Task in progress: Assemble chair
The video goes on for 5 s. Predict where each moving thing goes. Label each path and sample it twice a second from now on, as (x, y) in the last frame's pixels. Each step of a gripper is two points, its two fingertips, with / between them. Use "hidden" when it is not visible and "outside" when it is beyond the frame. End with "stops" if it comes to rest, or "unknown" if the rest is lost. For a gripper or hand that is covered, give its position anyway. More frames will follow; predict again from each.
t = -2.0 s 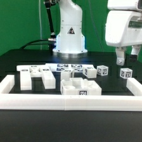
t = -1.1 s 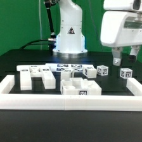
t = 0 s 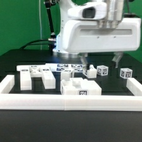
white chair seat: (80, 88) (80, 88) (80, 88) (80, 88) (80, 88) (78, 89) (84, 89) (91, 89) (103, 90) (113, 91) (115, 91)
gripper: (87, 70)/(109, 68) (80, 73)/(102, 71) (75, 82)/(97, 80) (80, 86)/(101, 84) (84, 88)/(99, 86) (91, 87)/(92, 87) (91, 87)/(92, 87) (104, 88)/(105, 88) (118, 90)/(119, 90) (131, 92)/(132, 92) (123, 90)/(130, 90)

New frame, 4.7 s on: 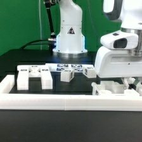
gripper: (130, 91)/(131, 91) (115, 87)/(133, 86) (103, 72)/(124, 70) (101, 72)/(121, 70) (92, 68)/(111, 67) (89, 69)/(108, 68) (83, 71)/(100, 69) (84, 73)/(102, 70) (84, 71)/(101, 69) (82, 72)/(99, 69) (82, 75)/(99, 73)

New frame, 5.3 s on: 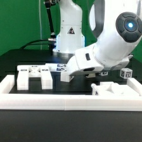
white chair leg: (89, 71) (92, 69) (95, 66) (97, 62) (99, 60) (99, 64) (103, 59) (109, 57) (120, 56) (122, 58) (123, 60)
gripper: (87, 75)/(95, 74) (88, 75)/(96, 73) (95, 66)/(103, 64) (96, 66)/(104, 64) (98, 60)/(107, 58) (98, 57)/(107, 57) (103, 48)/(112, 48) (107, 47)/(116, 47) (118, 46)/(127, 46) (120, 46)/(129, 47) (120, 47)/(130, 48)

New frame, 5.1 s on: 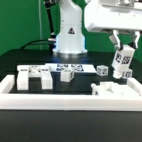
white chair leg: (123, 61) (131, 62) (131, 64) (133, 68) (137, 69) (137, 73) (136, 75) (135, 77) (134, 79) (132, 79) (132, 79)
gripper: (121, 49)/(131, 50) (131, 51)/(141, 50) (131, 54)/(140, 53) (134, 56)/outside (136, 58)/outside (136, 61)/outside (135, 63)/outside (134, 66)/outside (133, 69)/(141, 68) (130, 67)/(139, 67) (127, 67)/outside

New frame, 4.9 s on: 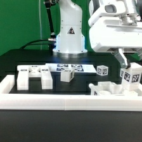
white chair seat: (114, 91) (114, 91) (114, 91) (114, 91) (114, 91) (114, 91) (114, 91) (114, 91) (114, 91) (117, 91) (120, 91)
white chair leg: (132, 79) (132, 80) (132, 80) (132, 80) (132, 80) (132, 80) (132, 80) (132, 80) (132, 79) (133, 79) (135, 80)
gripper: (129, 67)/(140, 67) (124, 67)/outside (123, 59)/outside (127, 61)/outside (125, 69)/outside (127, 67)/outside (122, 71)/outside (122, 74)/outside (128, 73)/(137, 70) (127, 72)/(139, 71) (131, 72)/outside

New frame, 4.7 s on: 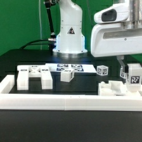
white chair seat: (119, 91) (121, 91) stops
white chair leg: (134, 80) (135, 80) (136, 80) (136, 80) (136, 80) (136, 81) (136, 81) (136, 81) (137, 81) stops
gripper: (128, 72)/(140, 71) (131, 72)/outside (132, 72)/outside (135, 71)/outside (133, 70)/outside (127, 71)/outside (125, 72)/outside (125, 73)/outside (132, 72)/outside (132, 72)/outside (133, 72)/outside

